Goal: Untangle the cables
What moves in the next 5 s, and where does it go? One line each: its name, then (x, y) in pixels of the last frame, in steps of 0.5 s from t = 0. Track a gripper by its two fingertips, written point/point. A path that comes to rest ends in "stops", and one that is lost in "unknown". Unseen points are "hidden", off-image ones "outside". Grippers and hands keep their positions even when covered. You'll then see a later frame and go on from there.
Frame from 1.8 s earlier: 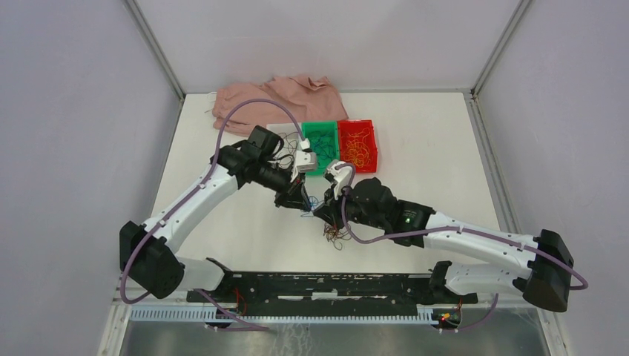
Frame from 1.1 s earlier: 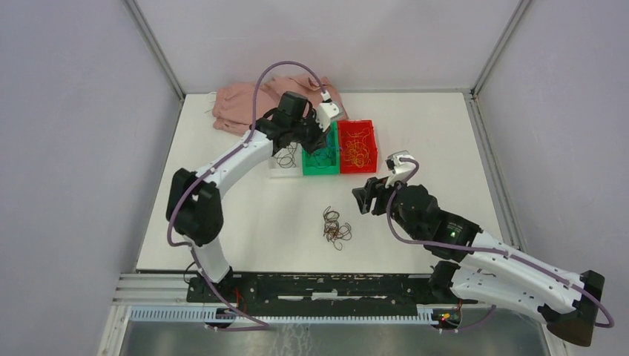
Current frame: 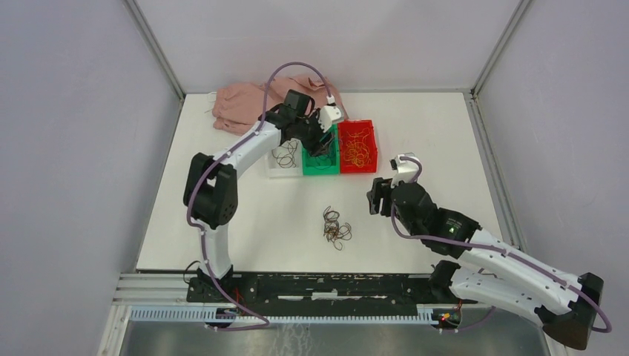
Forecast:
brown cable: (336, 229) (336, 229) (336, 229) (336, 229) (336, 229) (334, 229) (327, 226) (319, 221) (316, 219) (319, 215) (313, 208)
black cable: (335, 227) (335, 227) (335, 227) (335, 227) (335, 228) (333, 230) (326, 226) (316, 220) (313, 217) (317, 212) (311, 205)
robot's left gripper: (322, 139)/(329, 153) (334, 138)/(336, 150) (330, 144)/(330, 144) (324, 148)/(325, 157) (326, 116)/(332, 138) (299, 143)/(306, 166) (291, 180)/(296, 201) (303, 193)/(303, 212) (305, 211)/(305, 212) (308, 195)/(308, 195) (299, 176)/(299, 176)
robot's right gripper: (368, 193)/(389, 189) (369, 190)/(387, 188) (371, 189)/(384, 188) (371, 189)/(383, 188) (362, 192)/(381, 189) (330, 230)/(340, 224) (326, 220)/(326, 220) (312, 209)/(312, 209) (310, 210)/(310, 210) (315, 199)/(316, 199) (334, 198)/(348, 190)

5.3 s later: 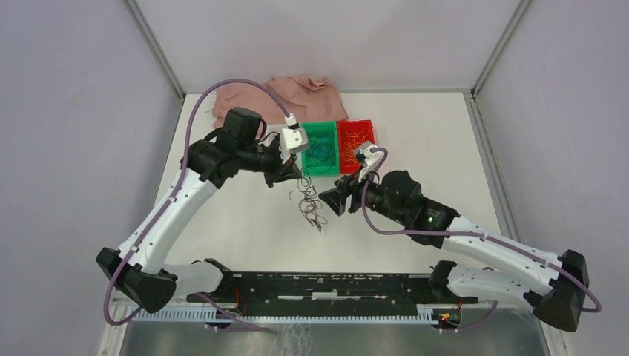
brown cable: (310, 205) (305, 198) (313, 197) (315, 187) (323, 178) (328, 176) (331, 186) (316, 191) (310, 199) (318, 205) (308, 200)
black cable: (308, 203) (304, 199) (312, 198) (317, 191) (328, 187) (335, 187) (338, 198) (321, 201) (312, 204) (322, 210) (311, 205)
robot's left gripper: (301, 176)/(301, 176) (302, 180)/(302, 180) (305, 184)/(305, 184) (312, 175)/(312, 175) (314, 152)/(314, 152) (307, 129)/(307, 129) (294, 108)/(294, 108) (303, 144)/(303, 144) (306, 143)/(306, 143) (306, 147)/(306, 147) (303, 149)/(303, 149)
robot's right gripper: (319, 195)/(333, 183) (307, 181)/(322, 171) (305, 174)/(320, 166) (305, 176)/(320, 169) (313, 179)/(328, 173) (327, 186)/(340, 183) (338, 191)/(351, 189) (331, 186)/(343, 178) (311, 180)/(327, 169) (306, 178)/(321, 164) (319, 183)/(336, 171)

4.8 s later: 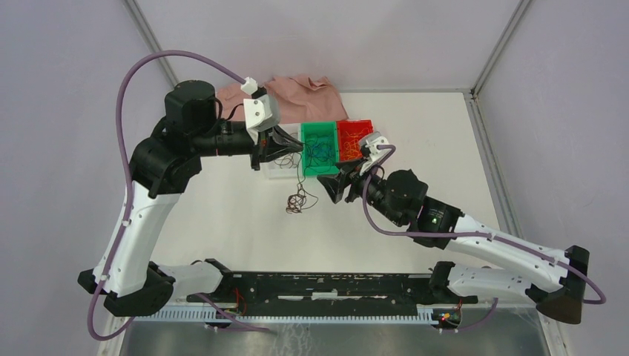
brown cable: (298, 196) (323, 206) (316, 203) (309, 197) (303, 183) (303, 174) (321, 177) (327, 199) (310, 211) (260, 206) (260, 207)
black cable: (301, 200) (327, 213) (320, 211) (312, 207) (305, 192) (306, 181) (335, 183) (341, 206) (319, 216) (258, 207) (258, 209)
robot's left gripper: (304, 147)/(304, 147) (302, 150)/(302, 150) (302, 150)/(302, 150) (299, 144)/(299, 144) (299, 145)/(299, 145) (297, 142)/(297, 142) (281, 152)/(281, 152) (263, 169)/(263, 169) (253, 165)/(253, 165) (255, 178)/(255, 178) (250, 183)/(250, 183)
robot's right gripper: (318, 175)/(335, 164) (310, 188)/(324, 174) (293, 187)/(307, 171) (297, 195)/(310, 180) (293, 177)/(309, 166) (299, 170)/(315, 165) (337, 167)/(345, 167) (348, 190)/(351, 189) (351, 205)/(359, 202) (337, 215)/(350, 209) (284, 219)/(295, 208)

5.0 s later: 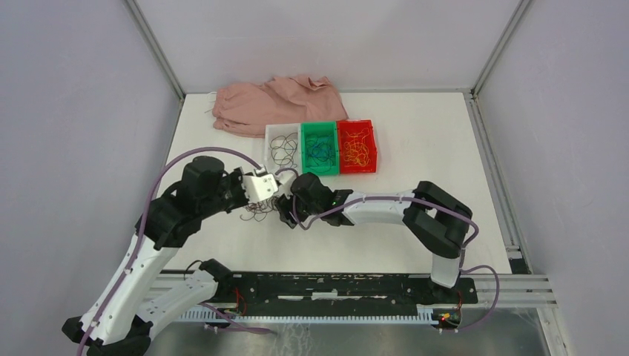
brown cable: (260, 208) (261, 206) (267, 206) (271, 200) (275, 204) (277, 206) (277, 204) (285, 198) (289, 179) (288, 157) (273, 128)
black cable: (258, 209) (257, 211) (261, 210) (268, 211) (271, 220) (274, 228) (277, 230) (290, 218) (298, 216) (321, 195) (326, 214)
robot's left gripper: (249, 184)/(249, 184) (240, 195)/(240, 195) (237, 195)/(237, 195) (237, 193)/(243, 223) (261, 174)/(273, 197) (283, 185)/(285, 190) (280, 185)/(280, 185) (285, 176)/(285, 176) (289, 173)/(289, 173) (276, 145)/(276, 145) (250, 103)/(250, 103)
robot's right gripper: (282, 218)/(292, 205) (271, 202)/(278, 187) (278, 199)/(279, 195) (280, 191)/(280, 191) (279, 177)/(279, 177) (286, 188)/(286, 188) (288, 188)/(288, 188) (287, 175)/(290, 172) (286, 168)/(292, 164) (309, 180)/(315, 177) (323, 184)/(334, 180)

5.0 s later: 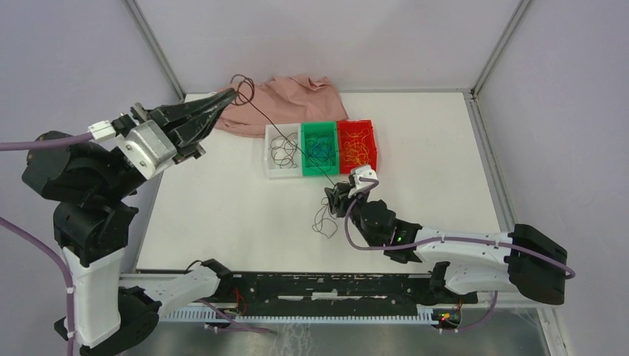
brown cable: (272, 126) (219, 83) (195, 102) (90, 61) (285, 120) (270, 139) (279, 124) (289, 107) (288, 116) (282, 141) (284, 152)
black cable: (326, 215) (327, 196) (350, 203) (368, 215) (359, 210) (362, 210) (367, 212) (372, 214) stops
robot's left gripper: (238, 86)/(238, 86) outside outside outside (262, 79)/(262, 79) (280, 85)/(280, 85) (262, 73)/(262, 73) (271, 81)/(271, 81) (267, 35)/(267, 35) (280, 87)/(280, 87) (290, 139)/(290, 139)
robot's right gripper: (326, 187)/(337, 183) (338, 195)/(344, 192) (361, 195)/(361, 195) (373, 199)/(373, 199) (360, 187)/(360, 187) (363, 187)/(363, 187) (369, 187)/(369, 187) (379, 187)/(379, 187) stops

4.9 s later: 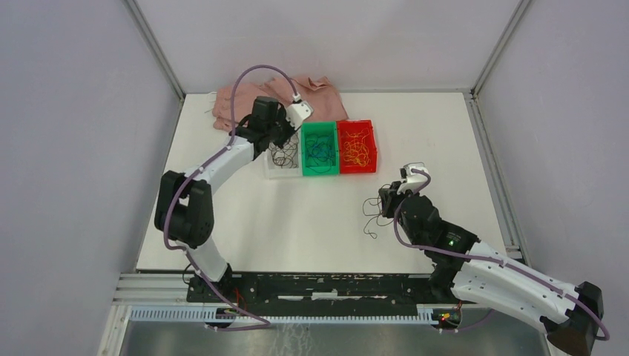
black cable: (375, 213) (373, 211) (355, 202) (322, 200) (308, 197) (309, 192) (292, 160) (285, 149) stops
robot's left gripper: (289, 133)/(289, 133) (281, 141)/(292, 154) (284, 120)/(296, 145) (308, 170)/(315, 192) (309, 175)/(313, 190) (308, 181)/(308, 181) (292, 149)/(292, 149) (282, 137)/(282, 137) (272, 133)/(284, 144) (259, 108)/(280, 123) (241, 171)/(263, 177)
robot's right gripper: (380, 189)/(380, 189) (380, 190)/(380, 190) (362, 179)/(362, 179) (321, 170)/(321, 170) (304, 171)/(304, 171) (307, 170)/(310, 170) (325, 172)/(339, 173) (342, 174)/(355, 174) (350, 175)/(364, 175) (352, 175)/(378, 176) (413, 170)/(444, 177)

